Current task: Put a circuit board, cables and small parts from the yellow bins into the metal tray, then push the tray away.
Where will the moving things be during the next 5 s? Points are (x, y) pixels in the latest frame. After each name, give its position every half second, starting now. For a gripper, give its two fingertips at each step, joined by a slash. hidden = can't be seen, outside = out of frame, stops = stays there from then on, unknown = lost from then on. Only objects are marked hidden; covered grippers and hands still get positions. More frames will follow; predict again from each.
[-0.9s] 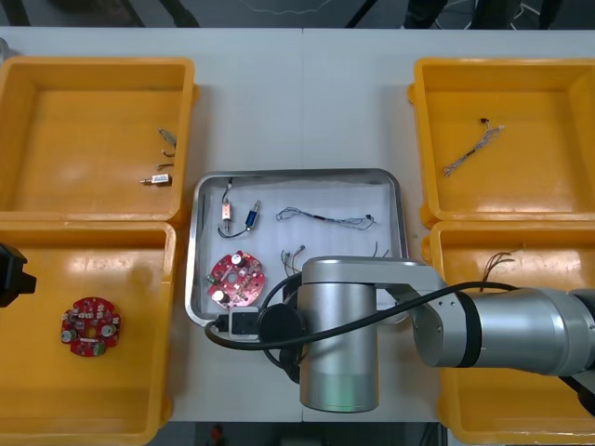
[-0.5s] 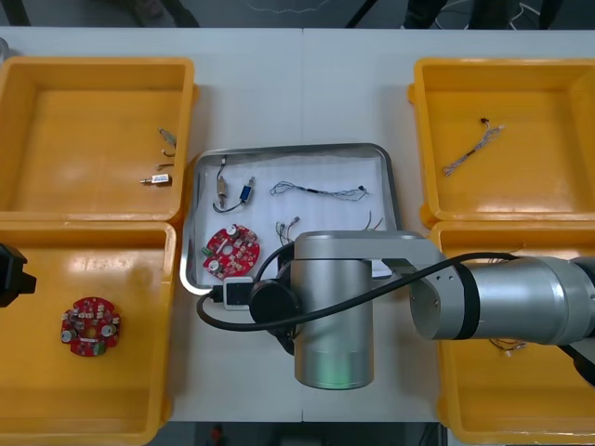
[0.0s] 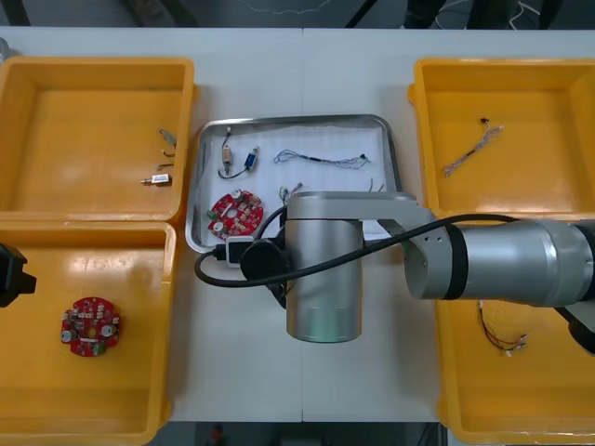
metal tray with white liner: (294, 181) (294, 151) (295, 130) (294, 113) (294, 99) (296, 97) (299, 94) stops
round red circuit board: (235, 216) (237, 180) (239, 159) (238, 142) (240, 130) (242, 127) (244, 124) stops
small gold wired part: (227, 153) (231, 121) (232, 103) (232, 85) (232, 73) (234, 71) (236, 68) stops
small blue wired part: (247, 163) (250, 131) (252, 112) (252, 96) (250, 84) (252, 81) (254, 77) stops
thin gray cable bundle: (322, 160) (323, 131) (324, 112) (321, 97) (319, 82) (320, 79) (322, 76) stops
multicolored wire harness: (333, 201) (333, 169) hidden (330, 135) (328, 119) (330, 116) (332, 113) stops
right gripper: (296, 245)/(296, 255) (291, 208)/(291, 217) (291, 186)/(291, 195) (292, 169)/(292, 178) (296, 154)/(295, 164) (298, 151)/(296, 164) (300, 149)/(297, 164) (302, 146)/(297, 164) (364, 182)/(357, 195) (438, 206)/(432, 218) (499, 231)/(496, 243)

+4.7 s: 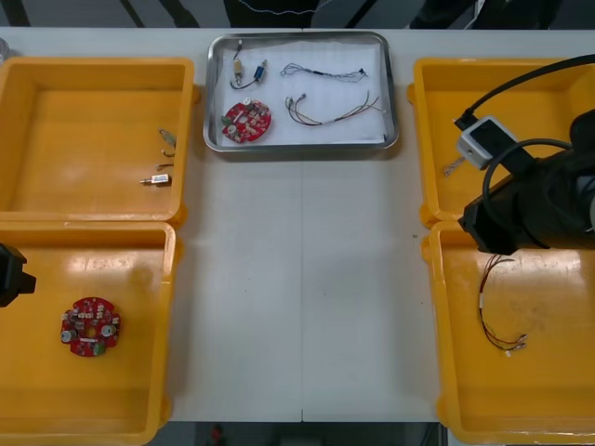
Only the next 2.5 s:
right gripper: (470, 216)/(464, 228) (519, 241)/(518, 252) (559, 259)/(561, 272) (559, 260)/(559, 272) (557, 264)/(558, 276) (557, 265)/(558, 277)

